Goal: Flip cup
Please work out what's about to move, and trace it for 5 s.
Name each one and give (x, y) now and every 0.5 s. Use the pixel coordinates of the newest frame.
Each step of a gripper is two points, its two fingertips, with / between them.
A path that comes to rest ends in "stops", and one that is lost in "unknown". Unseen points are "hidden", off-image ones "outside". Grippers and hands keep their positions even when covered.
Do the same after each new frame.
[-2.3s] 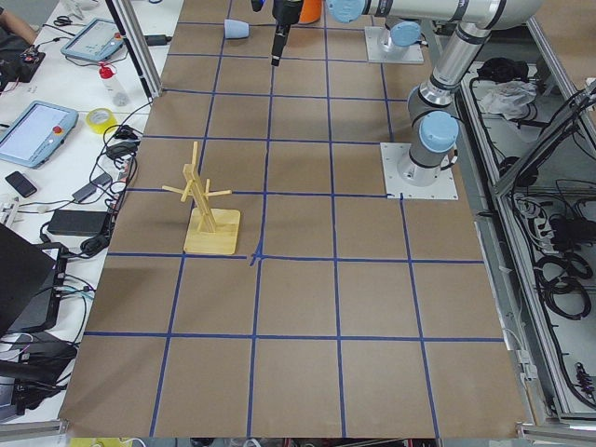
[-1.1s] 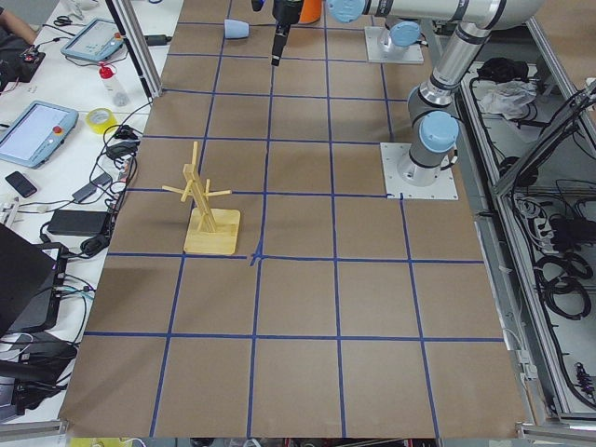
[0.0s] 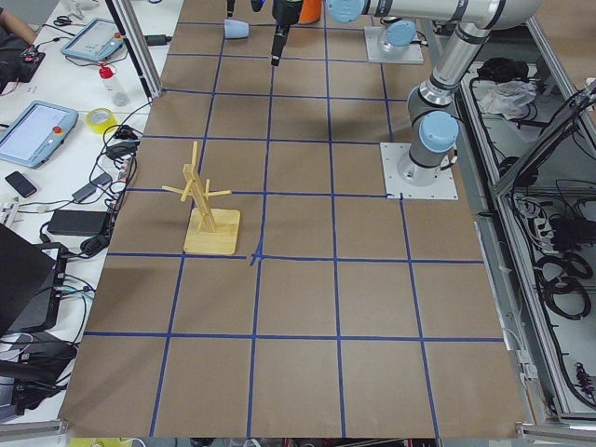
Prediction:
light blue cup: (237, 29) (237, 29) (237, 29) (237, 29) (237, 29) (237, 29) (236, 27) (234, 33) (239, 57) (246, 72) (253, 85)
robot's right gripper: (231, 16)/(232, 3) (229, 27)/(229, 14) (232, 35)/(232, 22) (234, 37)/(234, 25) (233, 39)/(234, 27) (233, 40)/(234, 30) (232, 36)/(232, 33) (230, 40)/(230, 37) (234, 65)/(233, 61) (243, 84)/(242, 80) (250, 94)/(250, 91)

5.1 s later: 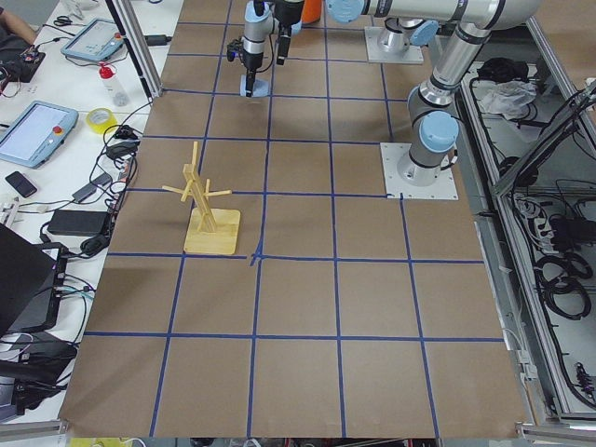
light blue cup: (254, 87) (256, 90) (257, 93) (258, 95) (260, 97) (263, 98) stops
robot's right gripper: (250, 95)/(251, 92) (252, 100)/(253, 97) (253, 102)/(253, 99) (256, 100)/(253, 96) (262, 103)/(257, 101) (267, 105)/(261, 104) (267, 103)/(261, 102) (269, 105)/(264, 104) (273, 105)/(260, 103) (276, 104)/(256, 101) (267, 85)/(246, 78)

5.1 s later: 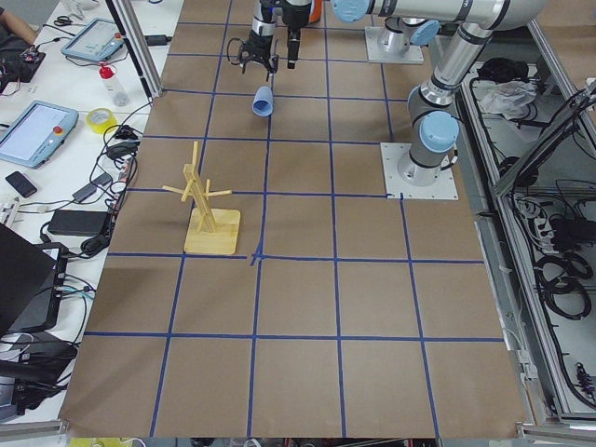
light blue cup: (263, 102) (266, 102) (267, 102) (267, 102) (266, 102) (266, 102) (263, 101) (244, 96) (229, 109) (220, 133) (221, 144)
robot's left gripper: (290, 69)/(290, 50) (287, 77)/(287, 58) (278, 103)/(279, 84) (268, 113)/(270, 91) (264, 112)/(266, 89) (264, 107)/(264, 92) (264, 101)/(264, 97) (243, 88)/(243, 87) (225, 95)/(225, 94) (222, 124)/(222, 124) (228, 135)/(228, 134)
robot's right gripper: (267, 80)/(245, 73) (266, 18)/(247, 8) outside outside outside outside outside outside outside outside outside

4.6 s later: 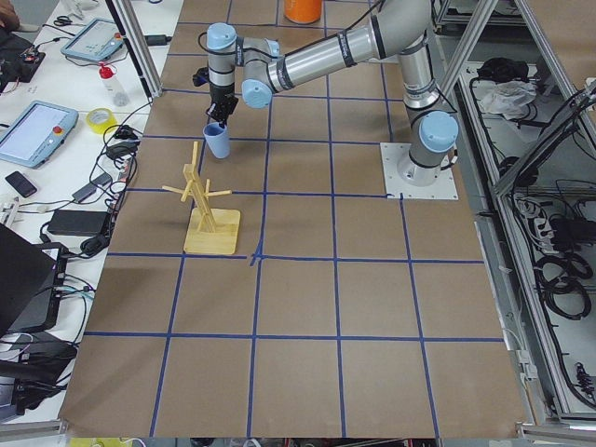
light blue cup: (217, 141) (222, 146) (227, 151) (230, 151) stops
robot's left gripper: (223, 127)/(224, 127) (230, 137)/(230, 136) (232, 139)/(233, 138) (225, 134)/(237, 125) (239, 94)/(255, 82) (268, 57)/(277, 41) (276, 59)/(281, 42) stops

